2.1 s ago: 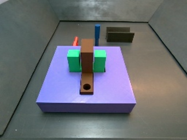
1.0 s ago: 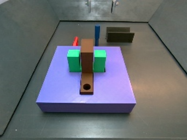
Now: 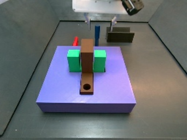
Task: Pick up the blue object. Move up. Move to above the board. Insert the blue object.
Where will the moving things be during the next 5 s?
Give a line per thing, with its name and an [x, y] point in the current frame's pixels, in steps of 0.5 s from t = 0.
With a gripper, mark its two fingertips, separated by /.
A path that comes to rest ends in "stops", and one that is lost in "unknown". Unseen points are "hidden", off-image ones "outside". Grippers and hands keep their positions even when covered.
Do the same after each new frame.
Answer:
blue hex-head peg: [97, 35] [97, 35] [97, 35] [99, 35] [99, 35] [99, 34] [99, 32] [100, 20] hidden hidden hidden
gripper: [110, 30]/[90, 29] [108, 36]/[89, 36] [109, 35]/[89, 35] [104, 34]/[95, 34] [103, 34]/[95, 34] [103, 33]/[95, 33] [104, 31]/[95, 31] [105, 15]/[95, 14] outside outside outside

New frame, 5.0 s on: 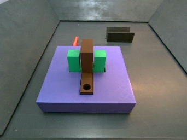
blue hex-head peg: hidden [88, 3] [84, 13] [82, 29] [82, 45] [82, 61] [86, 66] [86, 69] [86, 71] [85, 74] [86, 77]
gripper: outside outside outside [93, 33]/[71, 34] [90, 53]/[71, 55] [91, 59]/[72, 61] [96, 64]/[78, 67] [94, 67]/[77, 69] [93, 70]/[76, 72] [93, 74]/[77, 77] [93, 75]/[77, 78]

